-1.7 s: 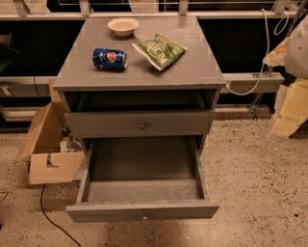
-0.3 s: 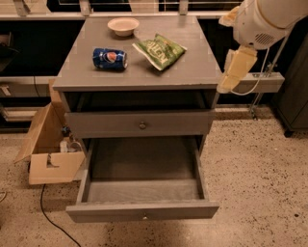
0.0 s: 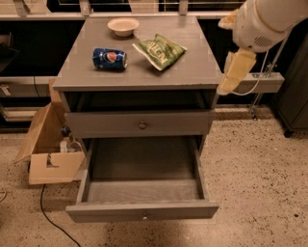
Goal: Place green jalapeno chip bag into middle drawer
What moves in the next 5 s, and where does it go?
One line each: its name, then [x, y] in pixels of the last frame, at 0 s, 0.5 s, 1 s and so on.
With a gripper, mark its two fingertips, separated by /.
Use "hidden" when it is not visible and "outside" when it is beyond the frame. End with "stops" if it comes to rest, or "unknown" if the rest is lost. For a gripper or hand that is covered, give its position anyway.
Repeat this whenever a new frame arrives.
robot gripper: [219, 94]/[218, 24] [211, 95]/[208, 32] [205, 90]/[203, 31] [200, 84]/[200, 27] [200, 81]/[198, 26] [193, 73]/[189, 19] [186, 65]/[180, 13] [177, 62]/[174, 9] [171, 63]/[168, 12] [165, 66]/[163, 15] [162, 69]/[159, 19]

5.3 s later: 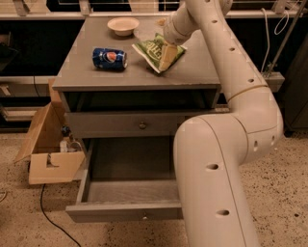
green jalapeno chip bag: [159, 52] [159, 52] [160, 51] [165, 47] [176, 38] [186, 28] [201, 25] [198, 28] [195, 31] [190, 33] [184, 36]
robot gripper: [161, 70]/[157, 22] [158, 70]/[153, 31] [154, 62]/[151, 43] [156, 51]/[155, 44] [168, 37]/[167, 30] [179, 23]/[179, 16] [196, 14]/[195, 7] [195, 17]/[193, 10] [193, 19]/[192, 13] [190, 21]/[188, 13] [188, 23]/[185, 14]

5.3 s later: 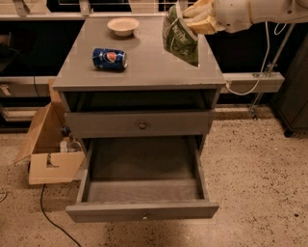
green jalapeno chip bag: [180, 37] [173, 62] [165, 89] [164, 95] [163, 117] [161, 144] [157, 157] [153, 161] [152, 164] [153, 166] [154, 168]
robot gripper: [186, 25]/[183, 15] [176, 51]/[173, 41] [166, 80]/[163, 70] [163, 85]/[161, 76] [158, 108]/[157, 101] [154, 136]/[154, 130] [150, 150]/[150, 145] [146, 155]/[147, 150] [146, 157]/[147, 153] [146, 159]/[148, 154] [146, 161]/[148, 156]

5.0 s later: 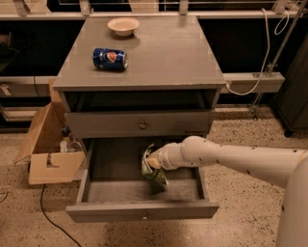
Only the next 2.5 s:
green jalapeno chip bag: [154, 168] [155, 172] [155, 174] [154, 174] [149, 178] [144, 183]
robot gripper: [146, 161]/[148, 156] [148, 163]/[150, 159] [149, 164]/[151, 160] [148, 165]/[151, 159] [143, 173]/[159, 154] [142, 182]/[171, 150]

